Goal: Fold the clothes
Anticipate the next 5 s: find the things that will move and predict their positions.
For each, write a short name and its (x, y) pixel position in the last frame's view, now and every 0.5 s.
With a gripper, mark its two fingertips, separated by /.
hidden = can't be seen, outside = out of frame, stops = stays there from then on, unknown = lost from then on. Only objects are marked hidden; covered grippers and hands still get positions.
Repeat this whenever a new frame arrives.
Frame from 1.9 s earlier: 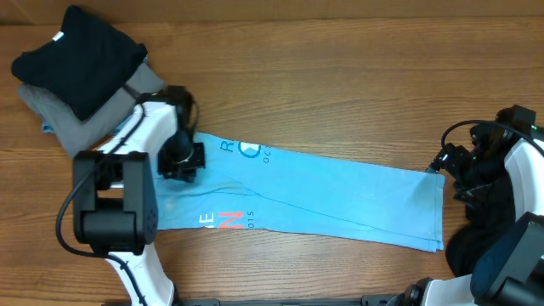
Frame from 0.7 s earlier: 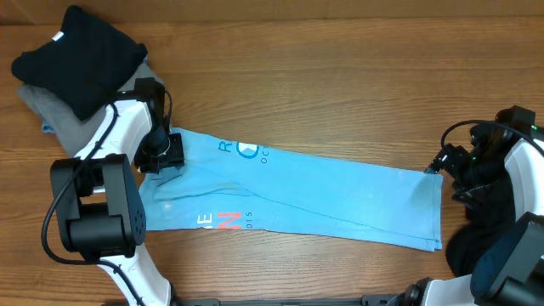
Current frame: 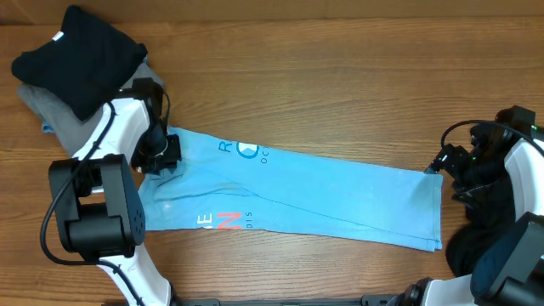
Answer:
robot's left gripper: (159, 173)/(171, 171) (156, 188)/(171, 185) (166, 190)/(166, 190) (172, 186)/(172, 186) (172, 186)/(173, 186) (171, 195)/(178, 193) (156, 170)/(176, 166) (153, 143)/(167, 140) (160, 144)/(160, 144) (148, 154)/(148, 154) (131, 158)/(150, 153)

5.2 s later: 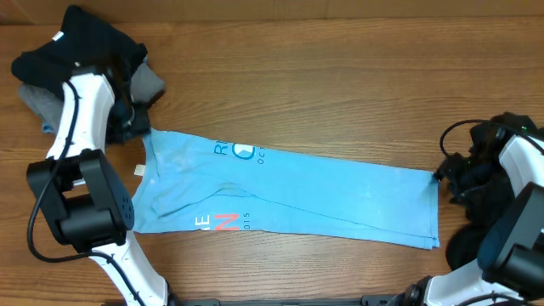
light blue printed t-shirt: (272, 192) (276, 191) (279, 190) (271, 186) (263, 184) (255, 183) (255, 184) (267, 180) (251, 180) (240, 180) (240, 180)
robot's left gripper: (125, 141)/(144, 136) (146, 127)/(163, 121) (184, 150)/(198, 147) (172, 154)/(184, 152) (149, 142)/(167, 138) (147, 110)/(164, 105) (150, 114)/(162, 110) (136, 97)/(154, 93) stops
robot's right gripper: (431, 185)/(449, 200) (434, 184)/(435, 184) (430, 164)/(430, 164) (420, 159)/(423, 164) (415, 176)/(427, 190) (392, 186)/(404, 196) (403, 201)/(403, 201) (420, 165)/(420, 165) (334, 168)/(334, 168) (275, 171)/(282, 172) (282, 168)/(297, 172)

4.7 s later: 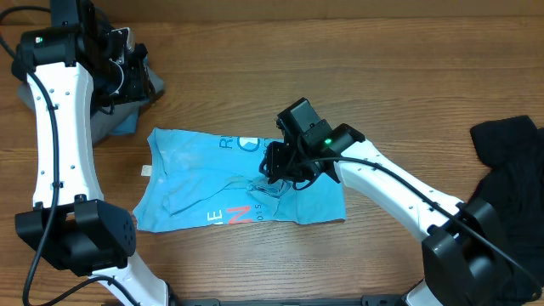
robot's left gripper: (133, 97)/(152, 93) (132, 98)/(153, 93) (133, 98)/(153, 93) (134, 101)/(154, 96) (134, 101)/(154, 96) (134, 101)/(154, 97) (134, 100)/(156, 95) (212, 129)/(235, 131) (242, 161)/(258, 164) (248, 166)/(249, 166) (246, 143)/(246, 143)
robot's right gripper: (261, 170)/(275, 172) (284, 163)/(299, 167) (257, 151)/(260, 152) (288, 163)/(299, 168) (275, 190)/(283, 192) (259, 203)/(265, 204) (251, 176)/(264, 177) (306, 139)/(321, 146) (348, 134)/(364, 145) stops

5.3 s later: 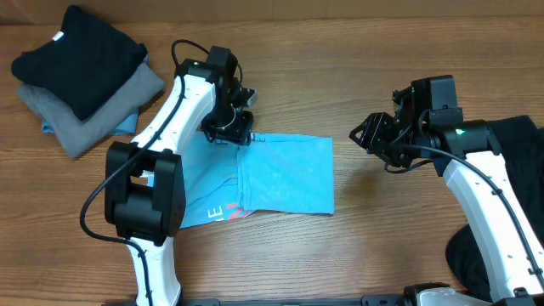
robot's left gripper: (233, 139)/(248, 142) (217, 153)/(237, 156) (187, 168)/(205, 168) (183, 191)/(198, 190) (182, 190)/(197, 190) (184, 167)/(206, 166) (240, 142)/(259, 145) (252, 155)/(252, 155) (237, 137)/(253, 140) (185, 153)/(196, 152) (155, 182)/(170, 176)
robot's right gripper: (351, 136)/(368, 146) (356, 174)/(374, 184) (332, 202)/(344, 210) (329, 202)/(337, 207) (342, 215)/(342, 215) (344, 181)/(355, 187) (339, 179)/(349, 185) (338, 177)/(348, 182) (338, 175)/(349, 181) (337, 176)/(350, 182) (338, 178)/(350, 185)

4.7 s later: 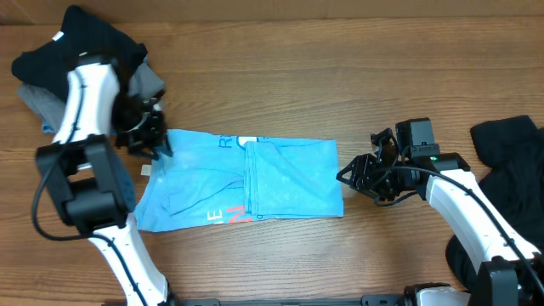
light blue printed t-shirt: (239, 178) (239, 178) (236, 179) (236, 179) (236, 179) (236, 179) (236, 179) (238, 182) (239, 177) (255, 174) (268, 177)
robot's left gripper: (160, 160)/(172, 156) (147, 191)/(174, 176) (142, 191)/(169, 176) (133, 190)/(162, 175) (154, 192)/(165, 187) (155, 189)/(177, 176) (158, 175)/(173, 167) (164, 181)/(164, 181) (158, 155)/(158, 155) (207, 134)/(208, 134) (293, 137)/(298, 138)
robot's right gripper: (338, 178)/(350, 184) (338, 179)/(350, 186) (338, 180)/(350, 187) (338, 181)/(350, 187) (338, 180)/(350, 187) (338, 181)/(350, 188) (338, 181)/(350, 188) (338, 182)/(351, 189) (342, 180)/(355, 187) (369, 171)/(381, 180) (383, 169)/(395, 180)

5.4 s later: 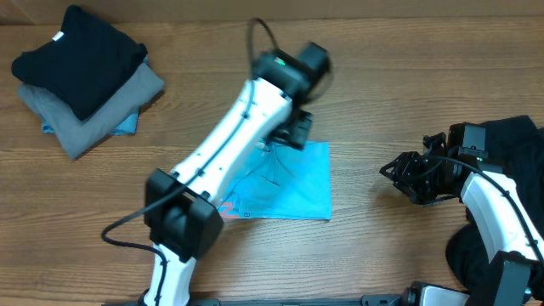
light blue printed t-shirt: (268, 176) (268, 176) (268, 175) (269, 176) (271, 177) (271, 177) (273, 177) (280, 177) stops
robot's left gripper: (267, 137)/(293, 144) (201, 126)/(241, 128) (231, 153)/(235, 154) (272, 183)/(280, 184) (271, 187)/(290, 193) (254, 166)/(282, 174) (269, 185)/(270, 185) (300, 173)/(303, 174) (295, 175)/(317, 183) (240, 114)/(273, 120) (233, 108)/(267, 116)
robot's right gripper: (381, 172)/(394, 183) (380, 174)/(393, 185) (380, 174)/(393, 185) (380, 174)/(393, 185) (380, 172)/(394, 183) (380, 172)/(394, 183) (379, 174)/(394, 185) (379, 173)/(394, 185) (373, 173)/(388, 184) (311, 188)/(328, 187) (316, 200)/(318, 200)

